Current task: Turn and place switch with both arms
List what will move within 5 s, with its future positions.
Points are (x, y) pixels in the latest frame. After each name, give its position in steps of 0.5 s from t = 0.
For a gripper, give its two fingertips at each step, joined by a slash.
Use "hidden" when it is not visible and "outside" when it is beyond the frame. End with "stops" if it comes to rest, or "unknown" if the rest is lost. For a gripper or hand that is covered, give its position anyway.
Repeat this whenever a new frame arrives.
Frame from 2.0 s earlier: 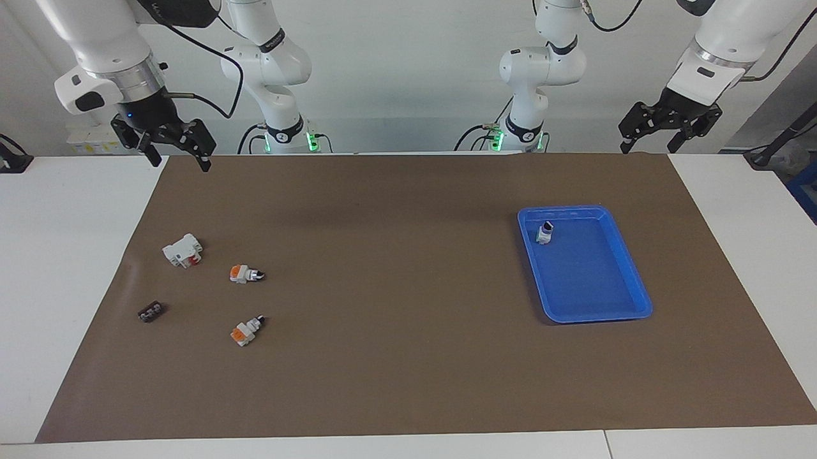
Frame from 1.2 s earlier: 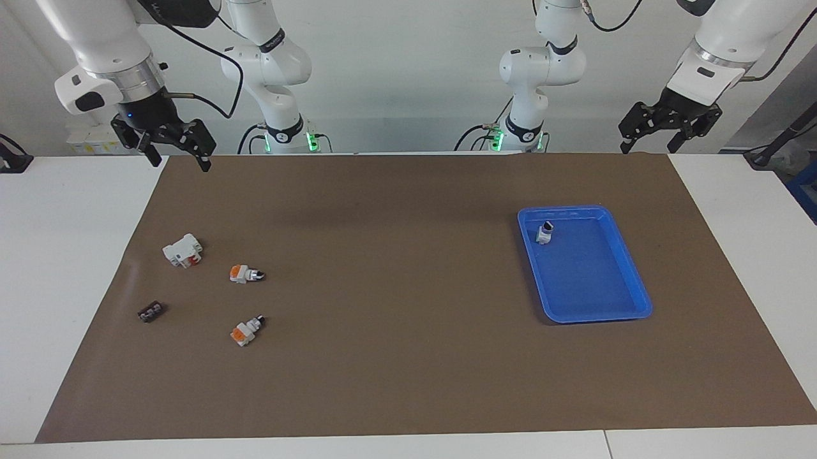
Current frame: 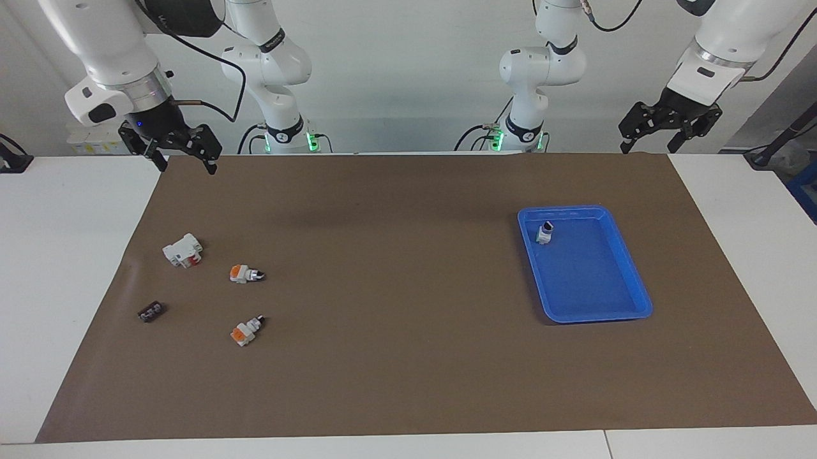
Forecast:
white and orange switch with black knob: (246, 274) (246, 274) (246, 274) (246, 274) (246, 274) (246, 274) (246, 274) (252, 271) (296, 260) (345, 235) (397, 199)
robot's right gripper: (166, 169)/(212, 172) (180, 206)/(225, 201) (204, 250)/(237, 225) (219, 274)/(233, 245) (227, 282)/(238, 254) (232, 286)/(242, 260) (235, 285)/(243, 263) (243, 281)/(246, 269) (288, 274)/(289, 261) (341, 252)/(343, 238) (393, 216)/(395, 202)

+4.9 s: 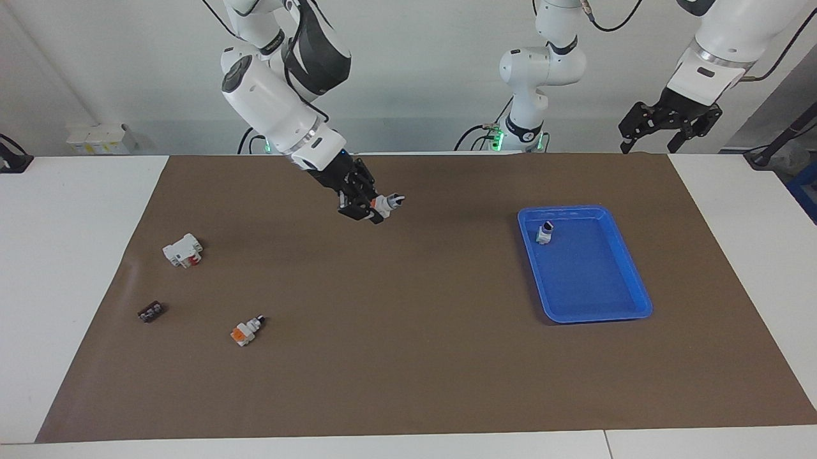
white and orange switch with black knob: (386, 204) (429, 184) (441, 173) (444, 164) (444, 163) (447, 161) (447, 161) (447, 161) (449, 158) stops
robot's left gripper: (627, 150)/(672, 148) (627, 150)/(672, 148) (627, 150)/(672, 148) (627, 150)/(672, 148) (627, 150)/(672, 148) (627, 150)/(672, 148) (627, 150)/(672, 148) (627, 150)/(671, 148) (615, 149)/(660, 150) (566, 136)/(603, 149) (510, 120)/(545, 148)
robot's right gripper: (379, 223)/(380, 209) (423, 202)/(426, 189) (436, 192)/(439, 179) (439, 183)/(442, 171) (439, 182)/(443, 170) (440, 181)/(444, 168) (440, 180)/(444, 168) (440, 180)/(444, 167) (444, 177)/(448, 165) stops

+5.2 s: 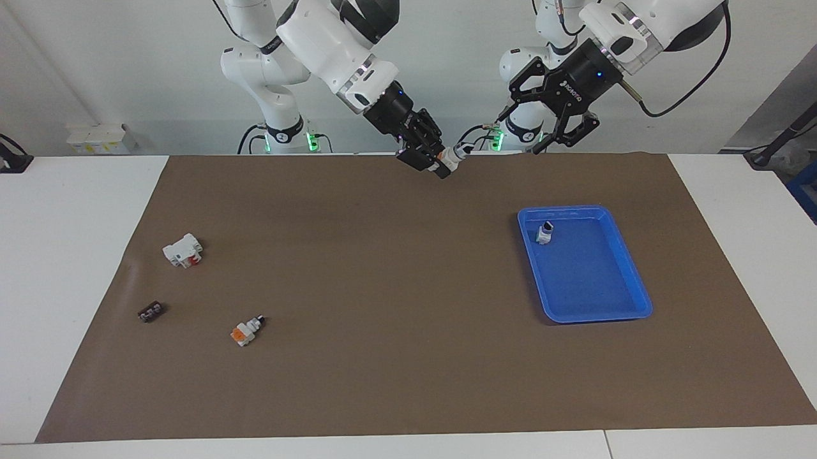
robot's left gripper: (503, 120)/(536, 151) (488, 128)/(508, 149) (482, 138)/(500, 159) (467, 135)/(482, 156) (469, 136)/(478, 149) (470, 136)/(478, 148) (472, 131)/(482, 146) (473, 129)/(484, 145) (471, 131)/(481, 146) (475, 137)/(477, 141) (475, 132)/(478, 136)

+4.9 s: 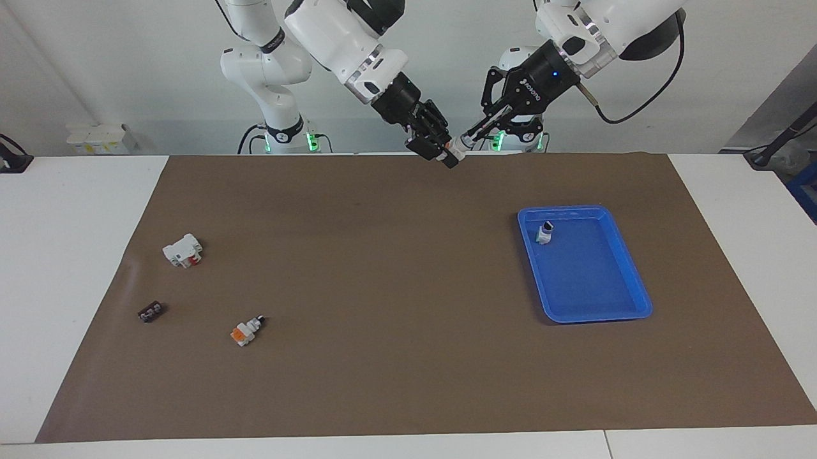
white and orange switch with black knob: (458, 147) (460, 144) (461, 140) (462, 137) (462, 136) (462, 136) (463, 136) (467, 133) (490, 164) (524, 193) (557, 224)
robot's left gripper: (475, 133)/(478, 136) (476, 131)/(479, 134) (477, 127)/(480, 128) (478, 126)/(480, 126) (479, 125)/(480, 124) (479, 125)/(480, 124) (479, 123)/(480, 122) (482, 111)/(483, 109) (511, 155)/(512, 153) (533, 183)/(535, 181) (565, 211)/(568, 210)
robot's right gripper: (455, 165)/(458, 153) (457, 163)/(460, 152) (458, 159)/(460, 147) (459, 158)/(461, 146) (459, 156)/(461, 145) (459, 156)/(461, 145) (458, 158)/(460, 145) (442, 175)/(450, 148) (383, 205)/(404, 176) (329, 229)/(359, 198) (291, 239)/(333, 213)

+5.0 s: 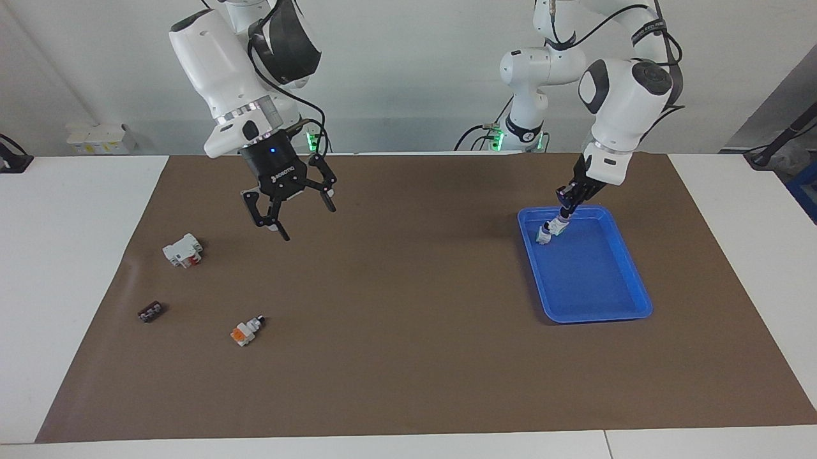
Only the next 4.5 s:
white and orange switch with black knob: (558, 224) (572, 237) stops
robot's left gripper: (566, 212)/(568, 211) (579, 228)/(582, 227) (571, 223)/(574, 223) (571, 231)/(587, 227) (588, 192)/(623, 194) (609, 150)/(656, 157) (614, 142)/(663, 149) (609, 135)/(657, 143) (605, 131)/(653, 138) (603, 129)/(651, 133)
robot's right gripper: (290, 239)/(332, 213) (217, 235)/(264, 222) (157, 173)/(206, 170) (152, 156)/(198, 158) (152, 155)/(199, 159) (156, 155)/(202, 159) stops

